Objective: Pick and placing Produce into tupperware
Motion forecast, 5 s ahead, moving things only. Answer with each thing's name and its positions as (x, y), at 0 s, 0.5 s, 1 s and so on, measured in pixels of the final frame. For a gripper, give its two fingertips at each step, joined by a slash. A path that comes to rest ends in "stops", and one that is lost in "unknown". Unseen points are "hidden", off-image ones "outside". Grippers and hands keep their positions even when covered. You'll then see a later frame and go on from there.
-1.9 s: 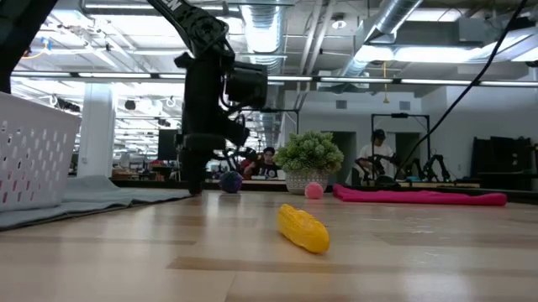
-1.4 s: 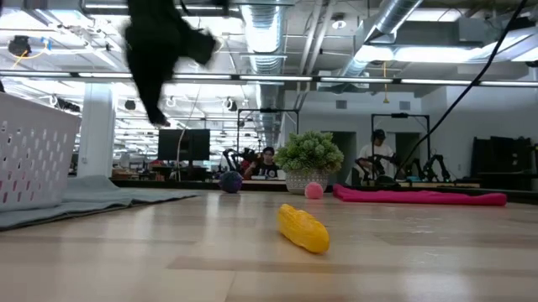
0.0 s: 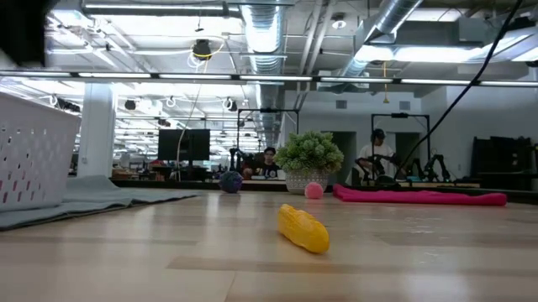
yellow toy corn: (303, 229) (303, 229) (303, 229) (303, 229) (303, 229) (332, 229) (369, 230) (396, 229) (385, 228) (375, 226) (369, 225)
robot's left gripper: (41, 71)/(19, 74) (185, 7)/outside (257, 25)/(253, 12) outside (188, 16)/(175, 0) (176, 24)/(161, 8) (176, 23)/(161, 6) (182, 25)/(169, 9) (182, 25)/(169, 9) (182, 25)/(169, 9) outside
robot's right gripper: outside outside/(416, 10) (355, 54)/(353, 56) outside (224, 100)/(272, 151) (277, 207)/(320, 218) (288, 253)/(312, 246) (360, 184)/(373, 182) (351, 228)/(376, 213) (372, 242)/(377, 236) (255, 179)/(256, 179)

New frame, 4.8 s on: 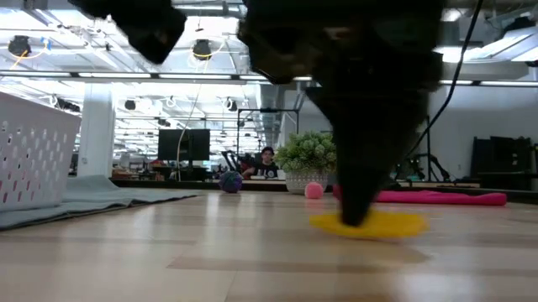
robot's left gripper: (183, 14)/outside outside outside outside outside (196, 39)/(197, 31) (214, 122)/(220, 120) (231, 132)/(249, 130) (239, 164)/(258, 165) (225, 169)/(244, 172) (216, 189)/(237, 192)
robot's right gripper: (342, 233)/(343, 232) (65, 52)/(66, 52) outside outside outside/(179, 6) outside outside outside outside outside outside

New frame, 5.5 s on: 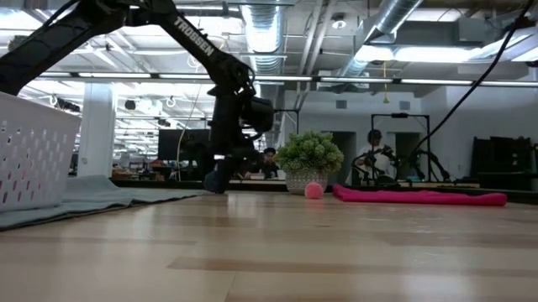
purple toy grapes: (216, 182) (190, 143) (140, 39) hidden hidden hidden hidden hidden hidden hidden hidden
robot's left gripper: (207, 189)/(219, 192) (182, 148)/(183, 152) (128, 59)/(126, 48) outside outside outside (77, 36)/(43, 16) outside outside outside outside
robot's right gripper: outside outside outside outside outside outside (355, 124)/(358, 109) (310, 161)/(314, 153) (296, 140)/(300, 143) (296, 154)/(304, 158) (296, 162)/(309, 166)

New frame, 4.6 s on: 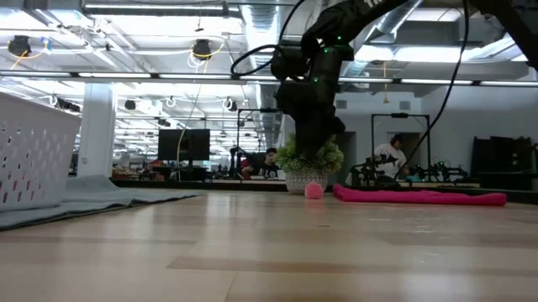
pink toy peach: (314, 190) (314, 190) (314, 190) (298, 177) (217, 84) (109, 15) hidden hidden hidden hidden hidden
robot's right gripper: (297, 155)/(306, 160) (306, 172)/(319, 176) (307, 199)/(319, 201) (297, 190)/(301, 191) (209, 94)/(213, 103) outside (4, 19)/(23, 45) outside/(6, 33) outside outside outside

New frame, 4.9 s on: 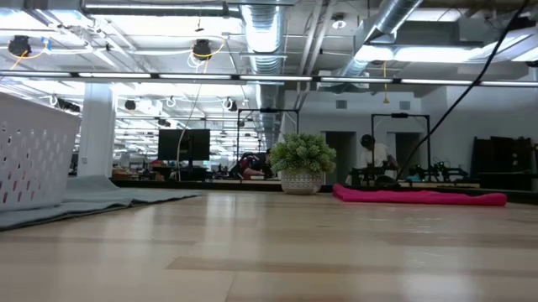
robot's left gripper: outside outside outside (144, 23)/outside (130, 35)/(85, 11) (120, 40)/(75, 20) (99, 21)/(41, 0) (117, 26)/(73, 8) (125, 48)/(88, 33) (134, 64)/(105, 53) (134, 66)/(106, 54)
robot's right gripper: outside outside outside outside outside outside/(520, 73) outside outside/(491, 11) (491, 21)/(472, 38) (470, 44)/(458, 60) (471, 53)/(461, 76)

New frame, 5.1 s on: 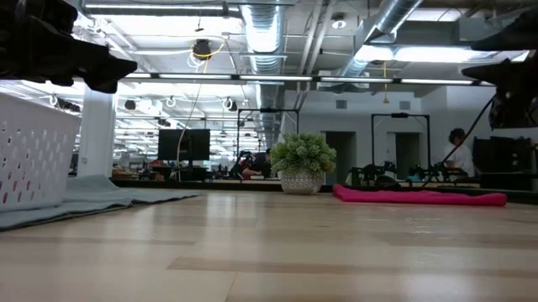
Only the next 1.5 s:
robot's right gripper: (473, 50)/(463, 75) (484, 65)/(473, 90) (488, 69)/(476, 94) (488, 69)/(476, 94)

